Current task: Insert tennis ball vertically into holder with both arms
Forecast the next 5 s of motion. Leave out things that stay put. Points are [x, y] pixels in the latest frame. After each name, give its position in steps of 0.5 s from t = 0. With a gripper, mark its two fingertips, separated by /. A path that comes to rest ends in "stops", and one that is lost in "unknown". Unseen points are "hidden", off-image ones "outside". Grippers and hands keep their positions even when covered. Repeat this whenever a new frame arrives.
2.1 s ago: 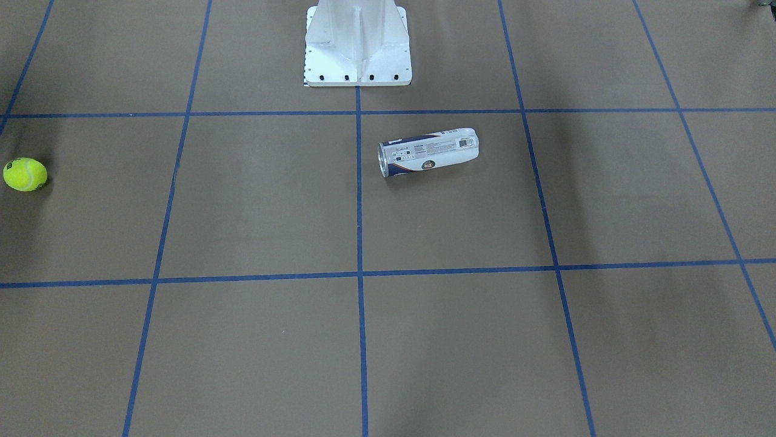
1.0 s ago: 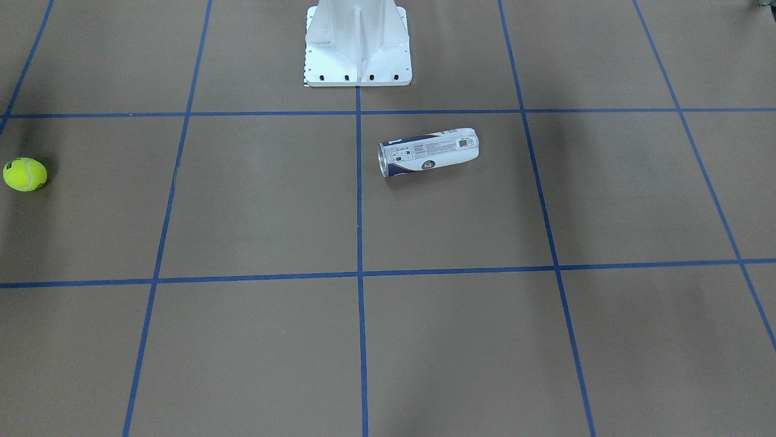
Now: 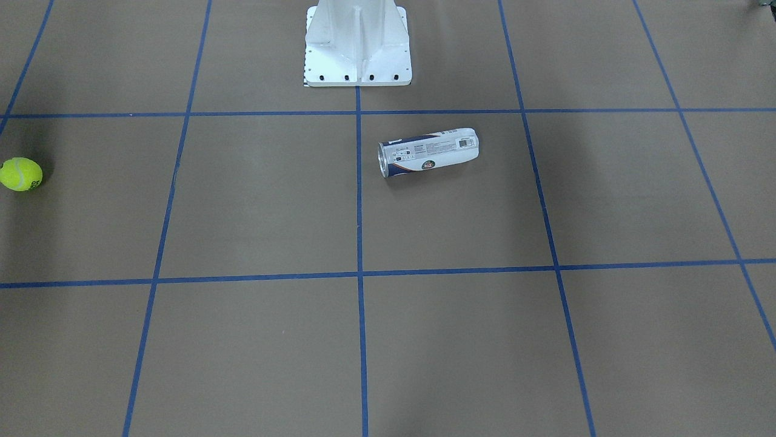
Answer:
white tennis ball can: [428, 152] [428, 152] [428, 152] [428, 152] [428, 152] [428, 152] [428, 152] [428, 152] [428, 153] [421, 152] [408, 151]
robot's left gripper: outside [735, 255]/[679, 217] [584, 244]/[546, 201] [468, 193]/[444, 151] [398, 161]/[384, 125] [391, 161]/[383, 128] [390, 171]/[383, 138] [391, 180]/[383, 148] [391, 182]/[384, 153] [386, 177]/[380, 151] [369, 170]/[363, 142]

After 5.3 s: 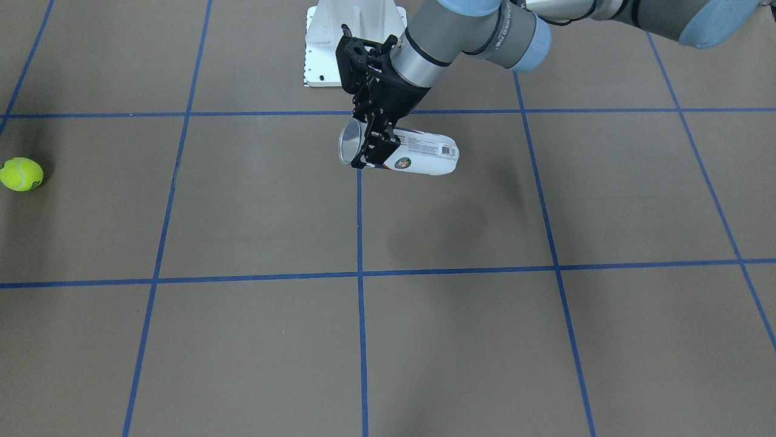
white tennis ball can: [399, 151] [365, 145] [361, 166] [360, 191] [361, 208] [365, 209] [368, 210] [372, 211] [376, 212] [380, 212] [373, 207]
robot's left gripper: [355, 166]/[349, 135] [328, 153]/[320, 119] [326, 171]/[314, 136] [350, 200]/[332, 165] [361, 219]/[341, 186] [362, 225]/[342, 192] [365, 222]/[341, 181] [374, 224]/[350, 184] [383, 228]/[359, 189] [382, 227]/[362, 194] [373, 222]/[354, 189]

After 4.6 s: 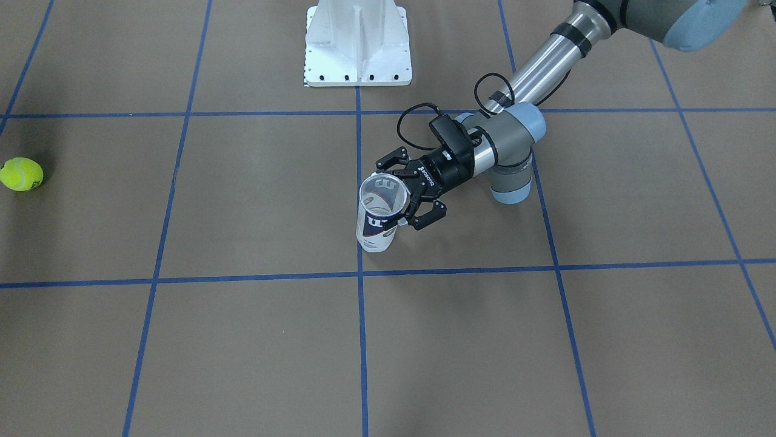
white tennis ball can: [381, 212] [369, 205] stops
yellow tennis ball: [21, 175] [21, 175] [21, 175] [21, 175] [21, 175] [21, 175] [21, 175] [21, 175] [51, 181] [94, 190] [147, 193]
robot's left gripper: [381, 227]/[361, 194] [369, 219]/[349, 186] stops
robot's right gripper: outside outside outside [11, 170]/outside [28, 175]/outside [30, 170]/outside [39, 169]/outside [38, 173]/[3, 175] [52, 178]/[18, 182] [92, 188]/[61, 194] [165, 191]/[133, 196]

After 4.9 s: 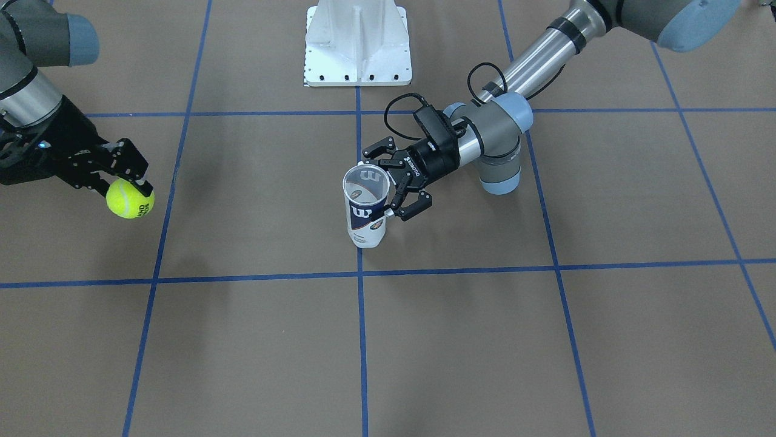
yellow tennis ball: [130, 198] [233, 169] [333, 142] [346, 147] [354, 151] hidden hidden hidden hidden hidden hidden
robot's right gripper: [148, 195]/[117, 200] [270, 155]/[234, 155] [356, 145]/[316, 141] [373, 154]/[333, 149] [378, 154]/[338, 149] [387, 152]/[332, 145] [382, 153]/[327, 148] [308, 196]/[249, 195] [163, 261]/[98, 268] [48, 321]/outside outside

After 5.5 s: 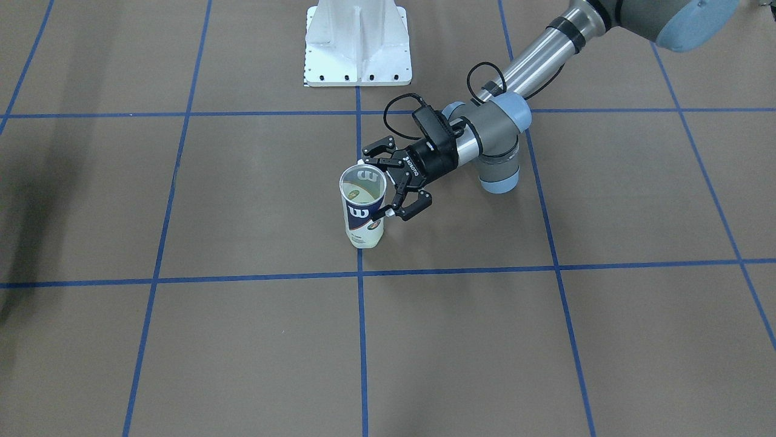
yellow tennis ball: hidden hidden hidden hidden [290, 200] [328, 185] [371, 170] [366, 200] stops
robot's right gripper: outside outside [4, 355]/outside [125, 299]/[87, 303] [282, 213]/[244, 211] [384, 166]/[345, 162] [396, 166]/[356, 161] [403, 161]/[347, 155] [383, 165]/[326, 161] [249, 212]/[184, 214] [62, 246]/outside

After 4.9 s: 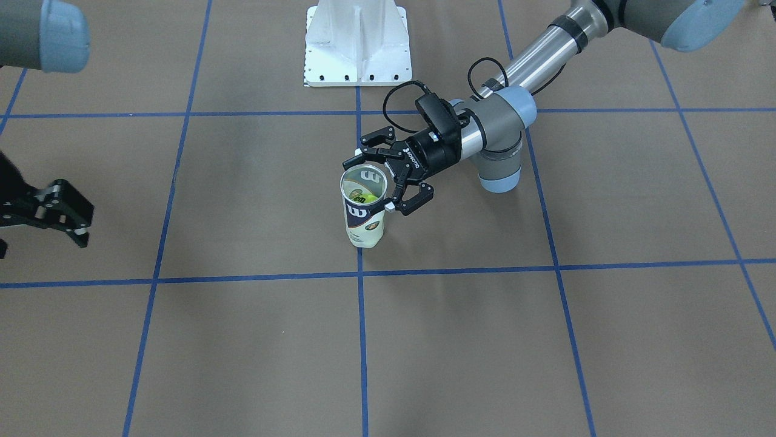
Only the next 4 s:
robot's left gripper: [368, 211]/[344, 170] [381, 212]/[353, 169] [485, 269]/[444, 228] [645, 314]/[591, 275] outside/[729, 276] outside/[765, 248] outside outside outside
robot's right gripper: [88, 244]/[12, 254] outside outside outside outside stops

